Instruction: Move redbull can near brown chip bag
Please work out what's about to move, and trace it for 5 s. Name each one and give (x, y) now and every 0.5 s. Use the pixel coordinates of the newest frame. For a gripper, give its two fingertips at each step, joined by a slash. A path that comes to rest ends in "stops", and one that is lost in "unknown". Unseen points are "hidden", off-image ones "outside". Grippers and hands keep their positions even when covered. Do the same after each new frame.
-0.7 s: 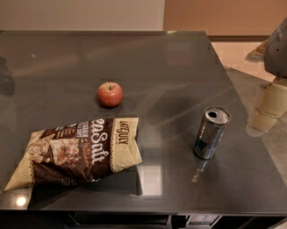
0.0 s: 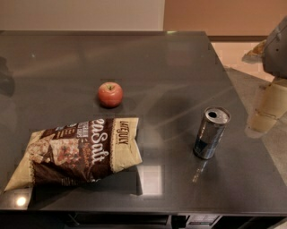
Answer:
silver and blue Red Bull can: (211, 133) (211, 133) (211, 133) (211, 133) (211, 133) (208, 137) (196, 140) (179, 142) (164, 146) (152, 150) (148, 153)
robot gripper: (243, 59)/(252, 135) (230, 70)/(243, 145) (217, 81)/(235, 156) (207, 89)/(228, 164) (202, 100)/(220, 160) (200, 113)/(211, 147) (187, 119)/(197, 144) (169, 121)/(180, 146) (152, 123)/(163, 151) (139, 127)/(150, 157) (134, 132)/(146, 162)

